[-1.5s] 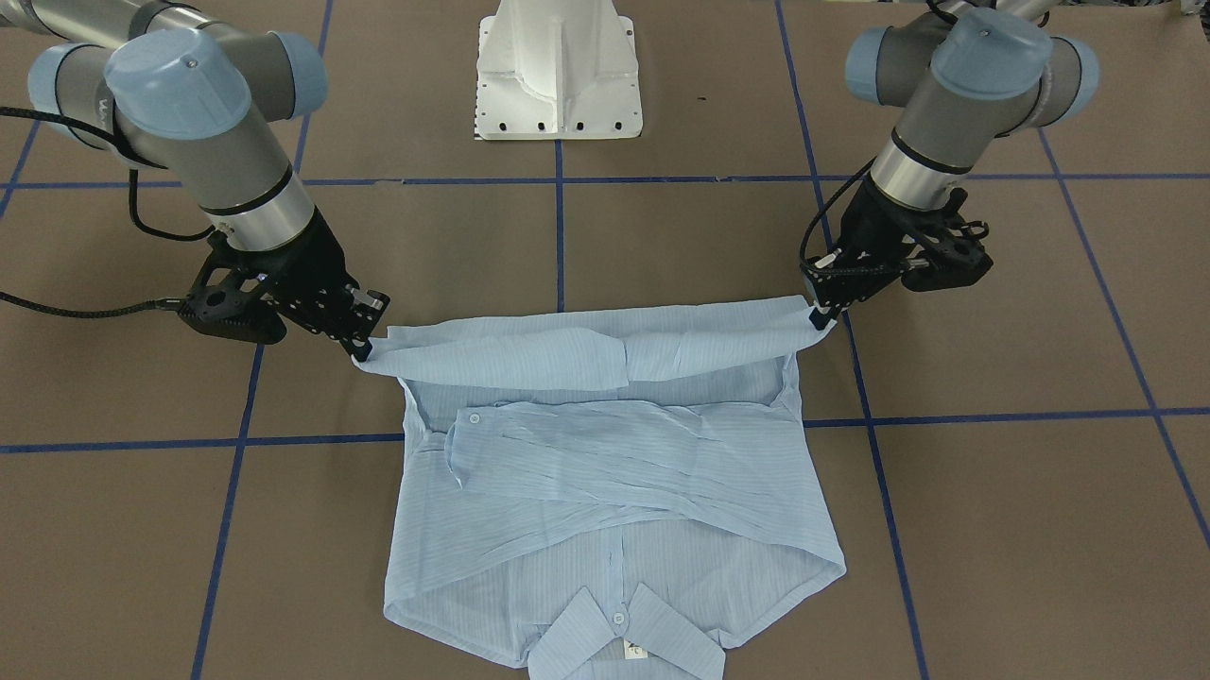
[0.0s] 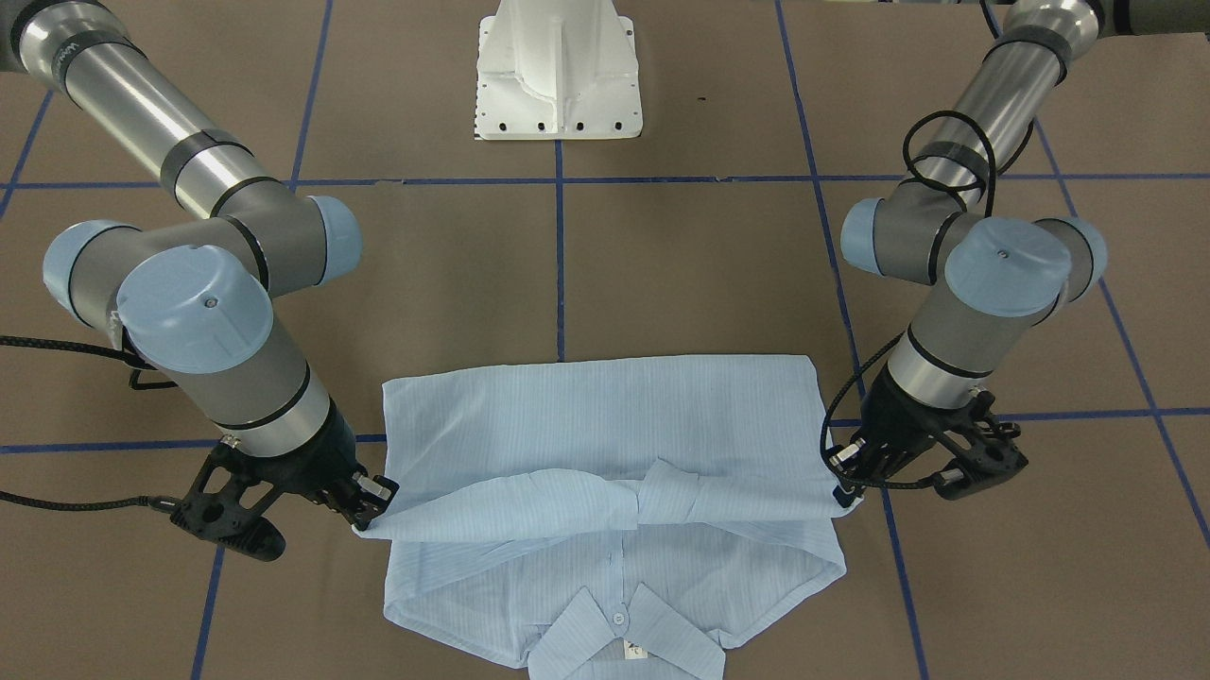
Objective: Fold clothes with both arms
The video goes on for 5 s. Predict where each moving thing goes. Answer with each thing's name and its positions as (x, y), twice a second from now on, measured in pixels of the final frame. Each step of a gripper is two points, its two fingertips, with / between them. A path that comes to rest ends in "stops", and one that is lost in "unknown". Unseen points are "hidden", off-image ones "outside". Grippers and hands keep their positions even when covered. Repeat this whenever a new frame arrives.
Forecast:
light blue collared shirt: (609, 501) (609, 501) (609, 501) (609, 501) (609, 501) (609, 501) (609, 501) (592, 481) (542, 426) (492, 370) (468, 336)
robot's left gripper: (842, 501)/(842, 501) (841, 502)/(841, 502) (846, 500)/(836, 503) (873, 484)/(815, 501) (869, 479)/(808, 495) (867, 473)/(807, 489) (870, 472)/(810, 488) (871, 471)/(811, 487) (870, 469)/(809, 485) (868, 456)/(808, 469) (870, 437)/(809, 447)
robot's right gripper: (365, 519)/(365, 519) (374, 528)/(374, 528) (382, 537)/(372, 534) (423, 521)/(359, 505) (419, 443)/(354, 431) (418, 412)/(356, 403) (425, 400)/(375, 393) (407, 397)/(401, 396) (386, 353)/(385, 353) (344, 231)/(344, 231) (352, 112)/(351, 112)

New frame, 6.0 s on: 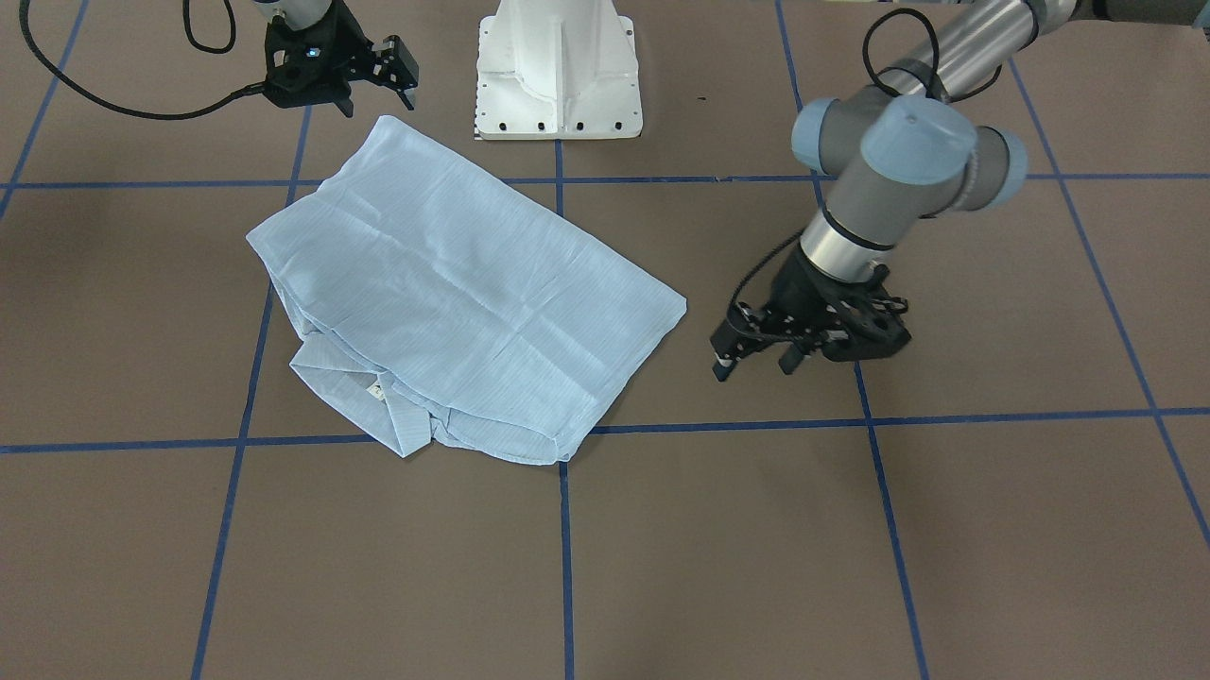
light blue collared shirt: (459, 304) (459, 304) (459, 304) (459, 305) (459, 306) (459, 308) (462, 312) (478, 329) (501, 371) (517, 401) (522, 412)
robot's left gripper: (733, 324)/(674, 331) (690, 284)/(638, 295) (686, 286)/(640, 298) (685, 291)/(645, 303) (671, 296)/(651, 302) (657, 299)/(654, 300) (666, 313)/(666, 313) (676, 375)/(676, 375) (668, 474)/(668, 474) (680, 554)/(680, 554) (690, 568)/(672, 574)
robot's right gripper: (416, 121)/(353, 129) (421, 146)/(356, 154) (420, 149)/(355, 157) (420, 150)/(354, 158) (417, 152)/(351, 160) (414, 155)/(349, 162) (412, 159)/(346, 166) (407, 165)/(342, 170) (405, 175)/(339, 179) (404, 178)/(338, 182) (403, 185)/(338, 188)

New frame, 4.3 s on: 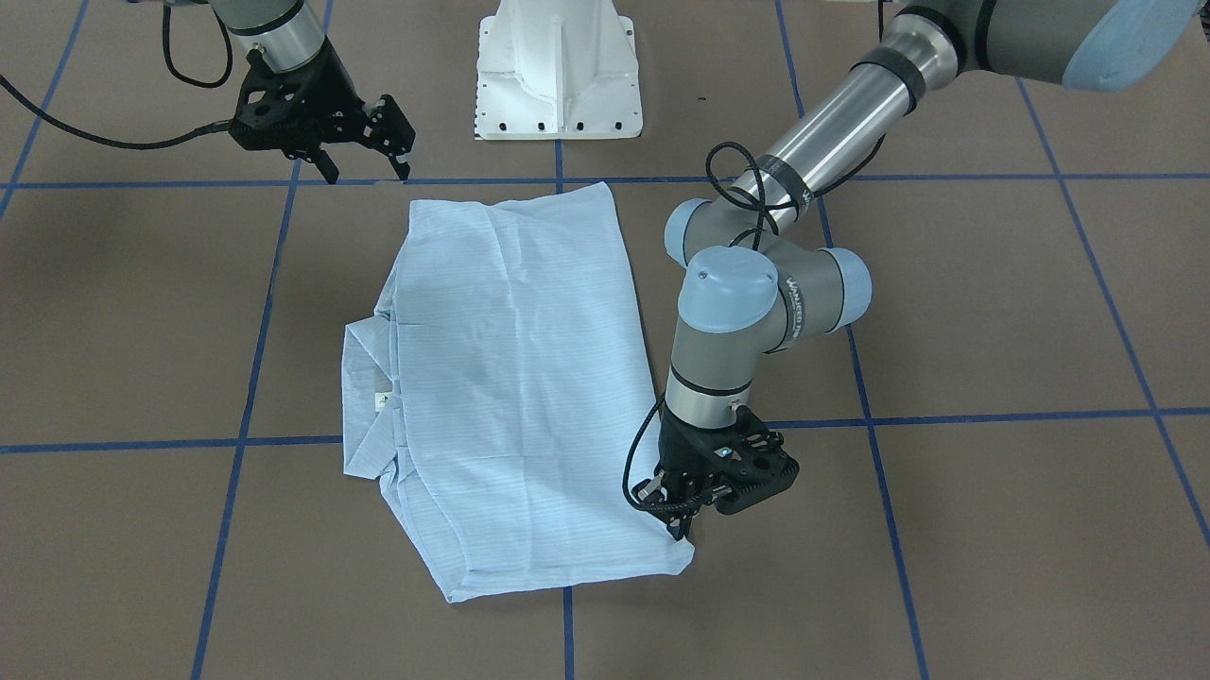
robot's left gripper: (676, 528)/(676, 528) (679, 568)/(678, 568) (709, 556)/(660, 572) (731, 455)/(670, 467) (696, 314)/(640, 323) (645, 239)/(596, 253) (644, 223)/(597, 239) (639, 215)/(594, 230) (636, 216)/(597, 229) (627, 220)/(603, 228) (621, 222)/(611, 225)
robot's right gripper: (405, 176)/(339, 180) (403, 181)/(338, 184) (409, 189)/(343, 192) (410, 196)/(345, 198) stops

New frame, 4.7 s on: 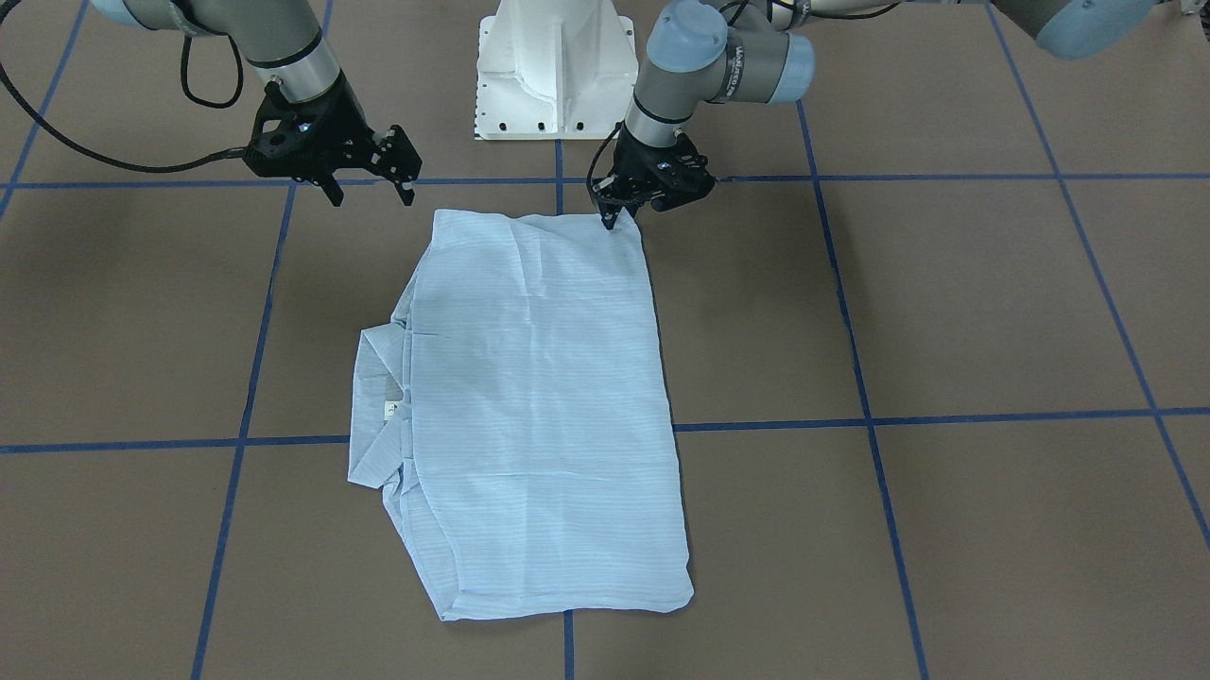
robot's right gripper: (408, 203)/(343, 204) (408, 204)/(343, 205) (428, 214)/(365, 210) (457, 230)/(400, 217) (467, 245)/(412, 223) (469, 248)/(416, 225) (476, 244)/(423, 222) (485, 239)/(432, 217) (485, 241)/(432, 219) (483, 242)/(433, 221) (475, 242)/(442, 228)

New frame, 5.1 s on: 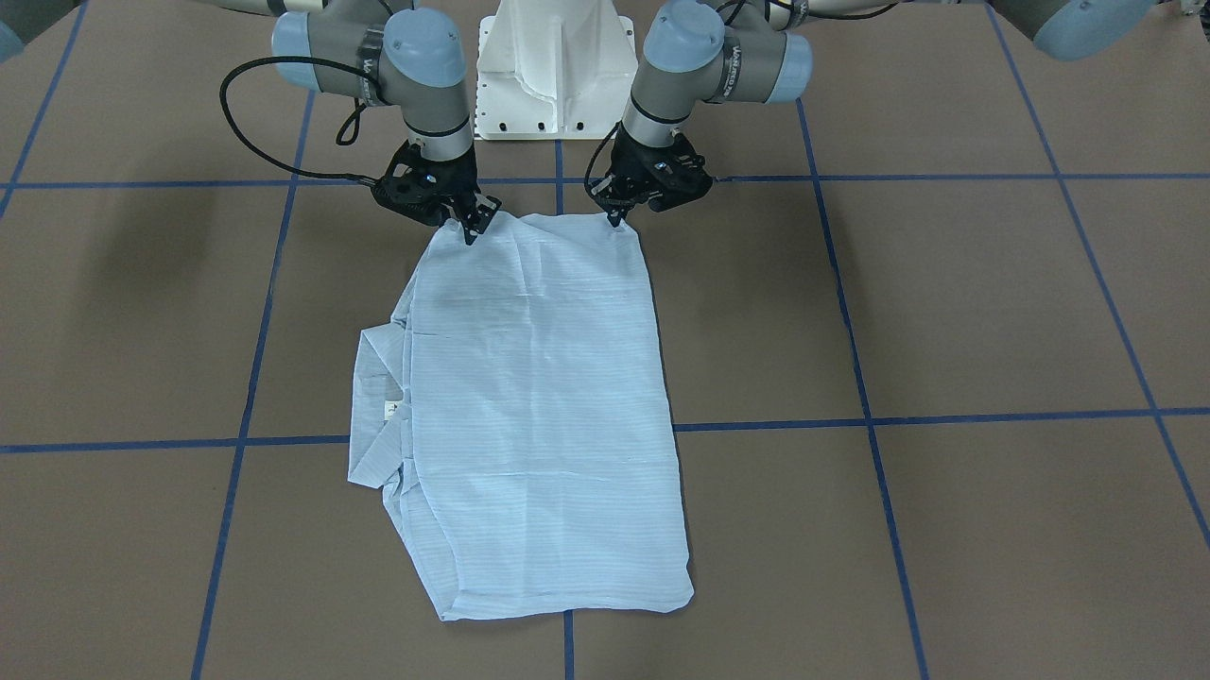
light blue collared shirt: (526, 417) (529, 408) (533, 398) (537, 388) (540, 338) (542, 306) (542, 324) (541, 342) (541, 355) stops
robot's left gripper: (613, 224)/(613, 224) (613, 224)/(612, 224) (610, 211)/(609, 211) (613, 167)/(612, 167) (618, 118)/(617, 118) (626, 95)/(625, 95) (631, 125)/(631, 125) (636, 231)/(635, 231) (648, 327)/(647, 327) (651, 378)/(650, 379) (651, 385)/(650, 385)
robot's right gripper: (473, 241)/(446, 230) (465, 237)/(464, 236) (472, 232)/(471, 232) (474, 208)/(473, 207) (484, 147)/(483, 147) (490, 108)/(488, 108) (483, 147)/(482, 147) (470, 235)/(469, 235) (461, 341)/(459, 341) (473, 406)/(471, 406) (483, 425)/(482, 424)

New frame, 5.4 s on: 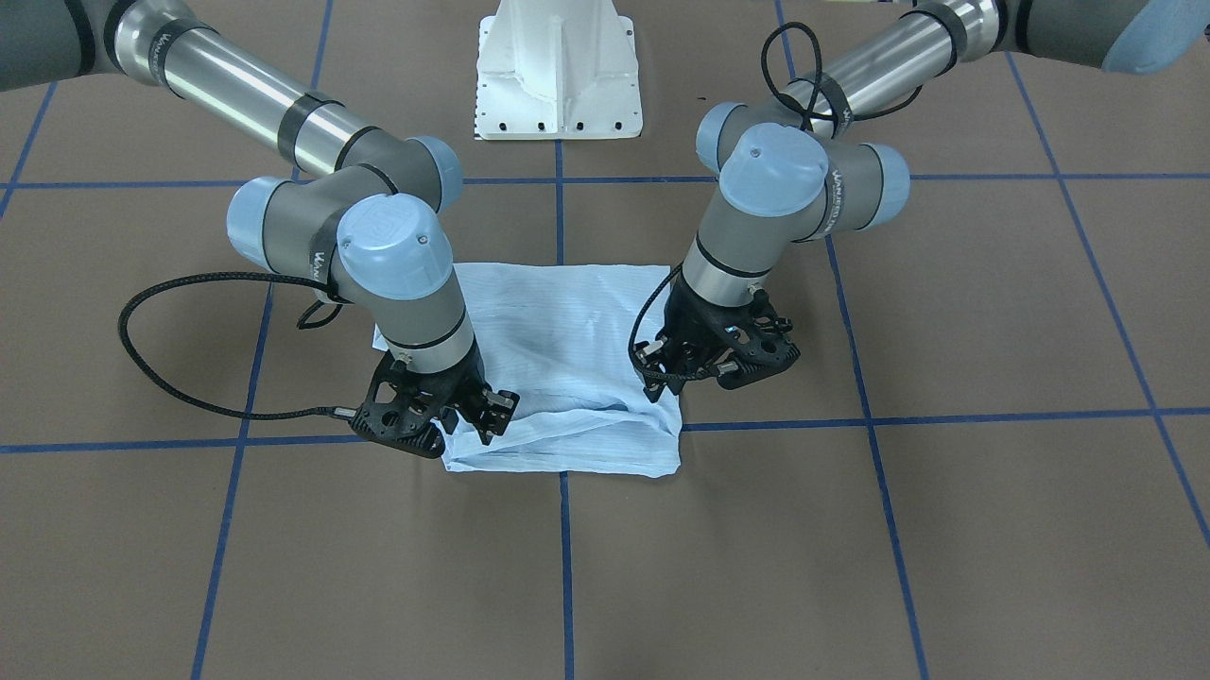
robot's left gripper: (677, 397)/(657, 404) (740, 402)/(679, 421) (814, 359)/(750, 367) (911, 276)/(845, 270) (1074, 244)/(999, 233) outside/(1184, 239) outside outside outside/(1208, 230) outside/(1201, 226) outside/(1197, 220)
robot's right gripper: (488, 439)/(454, 429) (493, 442)/(423, 427) (399, 454)/(323, 450) (187, 427)/(105, 435) outside outside outside outside outside outside outside

